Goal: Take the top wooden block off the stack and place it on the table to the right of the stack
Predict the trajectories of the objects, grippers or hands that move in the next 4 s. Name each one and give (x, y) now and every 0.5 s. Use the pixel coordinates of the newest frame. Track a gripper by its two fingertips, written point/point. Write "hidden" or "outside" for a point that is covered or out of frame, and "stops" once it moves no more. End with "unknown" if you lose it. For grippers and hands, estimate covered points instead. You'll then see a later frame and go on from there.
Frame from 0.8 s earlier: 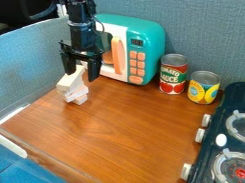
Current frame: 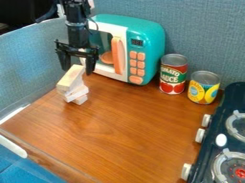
long wooden block: (71, 78) (71, 78) (71, 78) (64, 76) (65, 68) (67, 64) (76, 80) (85, 95) (93, 111)
black robot gripper: (66, 70)/(89, 74) (63, 69)/(86, 73) (57, 74)/(80, 77) (59, 72)/(74, 74) (59, 63)/(74, 65) (61, 59)/(77, 62) (71, 74)/(84, 78) (81, 89)/(92, 95) (91, 104)/(100, 111)

